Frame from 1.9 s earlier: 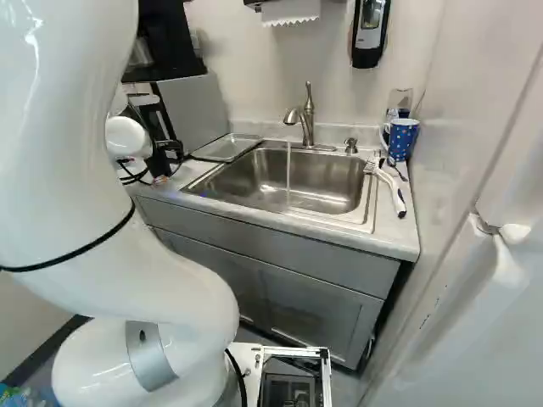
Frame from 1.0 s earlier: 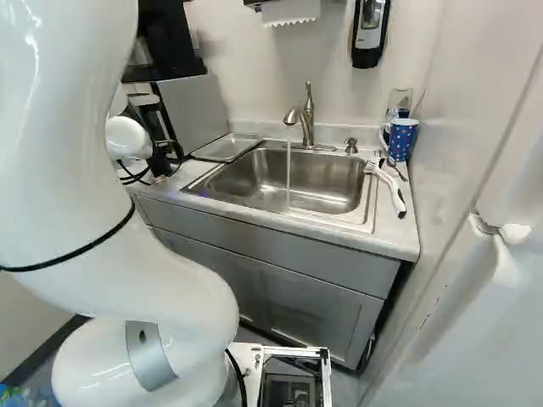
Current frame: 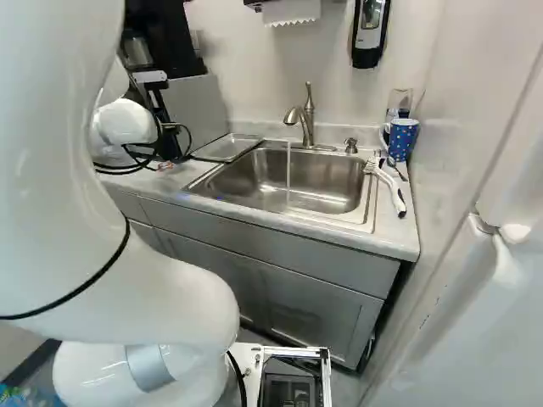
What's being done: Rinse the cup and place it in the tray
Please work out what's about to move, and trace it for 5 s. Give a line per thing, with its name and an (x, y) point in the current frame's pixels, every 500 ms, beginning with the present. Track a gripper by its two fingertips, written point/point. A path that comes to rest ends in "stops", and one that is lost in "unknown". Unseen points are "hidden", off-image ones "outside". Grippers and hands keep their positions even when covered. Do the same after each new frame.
black cup: (168, 141) (179, 135) (190, 129) (203, 125) (217, 124) (230, 123) (239, 126) (247, 136) (258, 148) (268, 156) (279, 163)
robot gripper: (160, 126)/(180, 129) (171, 124)/(192, 127) (182, 121)/(203, 125) (196, 120)/(217, 123) (210, 118)/(232, 121) (222, 118)/(244, 121) (232, 121)/(254, 125) (240, 131)/(261, 134) (251, 143)/(272, 146) (261, 151)/(283, 154) (271, 157)/(293, 162)

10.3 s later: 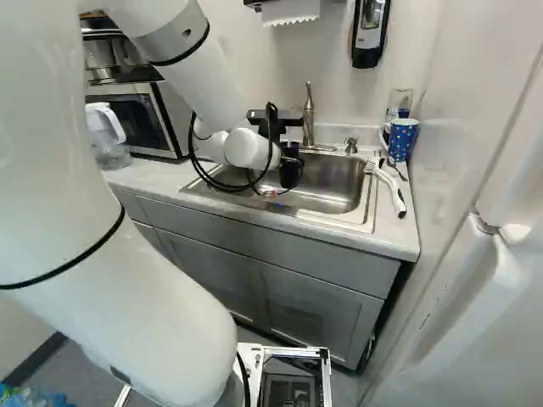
black cup: (289, 165) (289, 165) (289, 165) (277, 162) (267, 156) (262, 147) (259, 138) (255, 129) (253, 124) (250, 119) (249, 114)
robot gripper: (282, 159)/(303, 163) (282, 159)/(303, 163) (282, 159)/(303, 163) (269, 156)/(290, 160) (259, 150)/(280, 154) (255, 141)/(276, 145) (251, 132)/(273, 136) (248, 123)/(270, 126) (245, 116)/(267, 119) (243, 110)/(265, 112) (243, 106)/(265, 109)

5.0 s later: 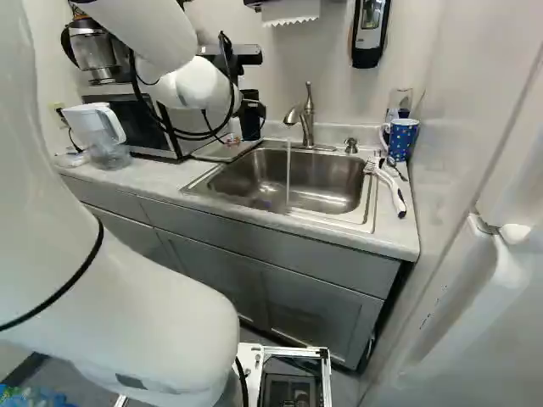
robot gripper: (243, 106)/(265, 109) (243, 106)/(264, 114) (246, 104)/(262, 119) (248, 103)/(260, 122) (250, 102)/(258, 125) (252, 102)/(255, 126) (256, 102)/(250, 126) stops

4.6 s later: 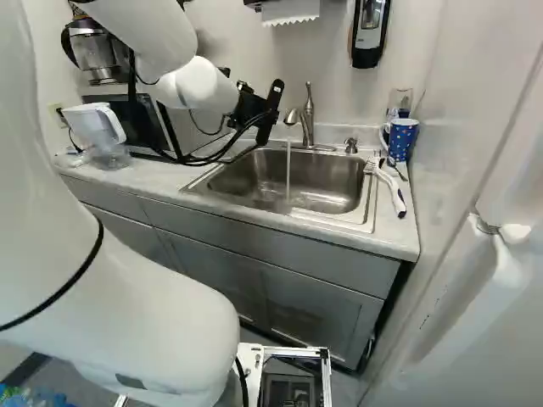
robot gripper: (259, 103)/(246, 124) (257, 103)/(248, 125) (256, 102)/(251, 126) (254, 102)/(253, 126) (251, 102)/(256, 125) (248, 103)/(259, 123) (246, 103)/(262, 121) (244, 105)/(264, 116) (243, 106)/(265, 111) (241, 106)/(263, 109) (235, 104)/(256, 108)

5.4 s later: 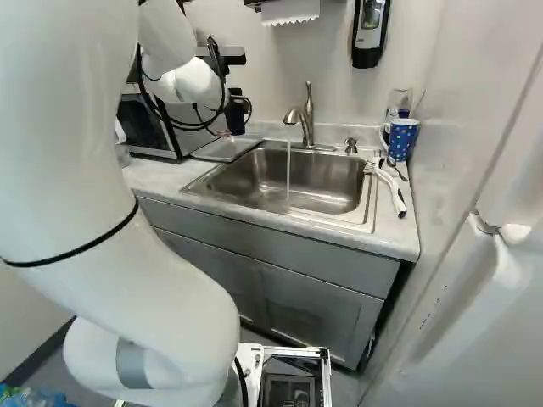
black cup: (235, 112) (230, 115) (231, 121) (231, 127) (232, 132) (232, 133) (231, 134) (230, 134) stops
robot gripper: (229, 103)/(249, 107) (224, 109)/(243, 112) (225, 114)/(244, 117) (226, 120)/(245, 123) (227, 125)/(248, 128) (222, 124)/(252, 128) (220, 120)/(253, 124) (219, 112)/(252, 116) (218, 103)/(251, 106) (217, 94)/(251, 98) (219, 89)/(254, 92)

